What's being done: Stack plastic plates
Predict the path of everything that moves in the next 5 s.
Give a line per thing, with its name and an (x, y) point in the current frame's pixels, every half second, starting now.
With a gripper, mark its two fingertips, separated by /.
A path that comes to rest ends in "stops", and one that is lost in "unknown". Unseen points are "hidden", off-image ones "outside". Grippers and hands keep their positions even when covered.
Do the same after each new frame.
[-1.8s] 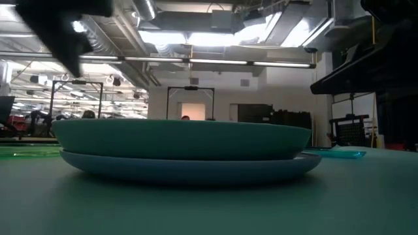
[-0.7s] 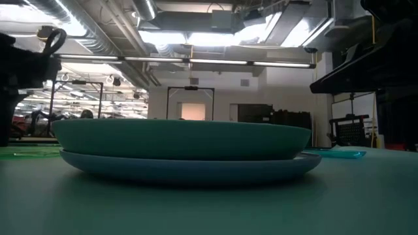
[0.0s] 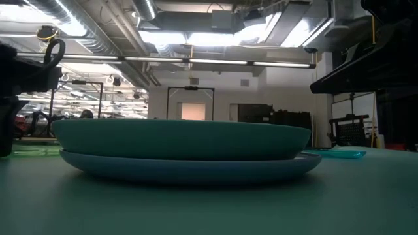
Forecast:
translucent green plate: (33, 151) (43, 122) (122, 73) (163, 89) (175, 103) hidden hidden hidden hidden hidden hidden
robot's left gripper: (4, 156)/(4, 156) (35, 106)/(35, 106) (91, 48)/(91, 48) (127, 73)/(127, 73) (142, 84)/(137, 83) (110, 94)/(92, 88) (122, 42)/(113, 36) (122, 67)/(120, 66) (112, 115)/(112, 116) (112, 137)/(109, 141) (112, 142)/(110, 147)

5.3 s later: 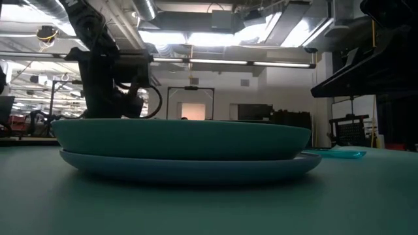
translucent green plate: hidden hidden (149, 109) (165, 76) (178, 42) (167, 86) (175, 109) hidden hidden hidden hidden
robot's left gripper: (110, 148)/(108, 152) (110, 149)/(110, 149) (129, 117)/(129, 117) (152, 62)/(152, 62) (144, 23)/(144, 23) (119, 83)/(119, 83) (130, 99)/(119, 103) (68, 85)/(47, 82) (80, 78)/(63, 78) (110, 68)/(99, 64) (120, 81)/(111, 78)
robot's right gripper: (321, 91)/(312, 93) (320, 91)/(312, 93) (320, 93)/(312, 95) (320, 93)/(312, 95) (320, 93)/(312, 95) (320, 93)/(312, 95) (320, 93)/(312, 94) (319, 92)/(312, 95) (302, 62)/(301, 66) (293, 96)/(295, 96) (308, 137)/(314, 133)

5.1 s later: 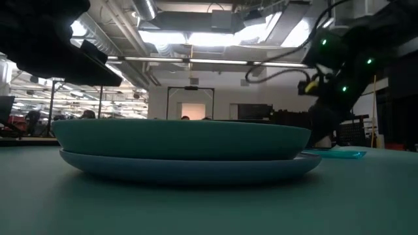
translucent blue plate: (325, 153) (326, 153) (326, 153) (313, 140) (276, 101) (240, 61) (205, 83) (175, 105) hidden hidden hidden
robot's left gripper: (120, 82)/(111, 78) (120, 82)/(111, 79) (119, 82)/(110, 78) (119, 82)/(111, 78) (119, 82)/(110, 78) (107, 79)/(95, 74) (98, 67)/(83, 61) (84, 56)/(66, 47) (79, 56)/(59, 46) (79, 56)/(60, 46) (87, 59)/(71, 49)
robot's right gripper: (309, 142)/(315, 137) (310, 155)/(315, 150) (317, 155)/(319, 153) (311, 150)/(311, 150) (276, 101)/(276, 101) (256, 34)/(256, 34) (208, 31)/(208, 31) (195, 96)/(195, 96) (202, 102)/(194, 102) (249, 49)/(243, 55) (262, 128)/(264, 124)

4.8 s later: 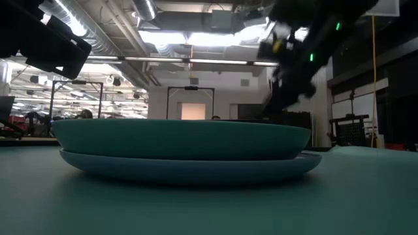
translucent blue plate: hidden hidden hidden hidden hidden (212, 108) (199, 86) (186, 80) (175, 101) (168, 114) (167, 117)
robot's left gripper: (83, 58)/(65, 47) (104, 67)/(92, 59) (112, 85)/(102, 80) (112, 84)/(102, 79) (112, 84)/(102, 78) (107, 74)/(95, 67) (95, 24)/(81, 10) outside outside outside (132, 10)/outside
robot's right gripper: (260, 115)/(260, 112) (255, 140)/(256, 134) (241, 150)/(240, 143) (236, 150)/(236, 148) (234, 142)/(234, 142) (223, 100)/(223, 100) (227, 74)/(227, 74) (213, 82)/(213, 82) (219, 107)/(219, 107) (236, 113)/(224, 108) (283, 52)/(267, 57)

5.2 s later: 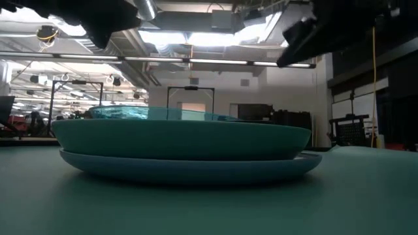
robot's left gripper: (141, 21)/(137, 12) (144, 45)/(143, 43) (139, 76)/(137, 74) (175, 116)/(173, 114) (188, 140)/(186, 139) (188, 102)/(187, 100) (146, 61)/(145, 60) (122, 64)/(122, 64) (115, 63)/(115, 63) (113, 60)/(112, 59) (106, 56)/(105, 56)
robot's right gripper: (292, 56)/(279, 62) (294, 61)/(288, 68) (274, 84)/(269, 89) (274, 89)/(269, 93) (275, 88)/(269, 93) (273, 82)/(267, 88) (276, 45)/(272, 52) (285, 60)/(285, 60) (317, 66)/(317, 66) (329, 60)/(329, 60) (326, 74)/(326, 74)

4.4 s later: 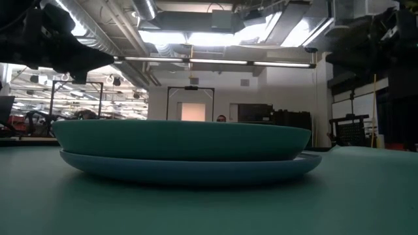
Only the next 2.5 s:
robot's left gripper: (113, 58)/(113, 58) (109, 59)/(108, 58) (102, 55)/(101, 54) stops
robot's right gripper: (330, 57)/(330, 57) (326, 70)/(326, 70) (329, 78)/(329, 78) stops

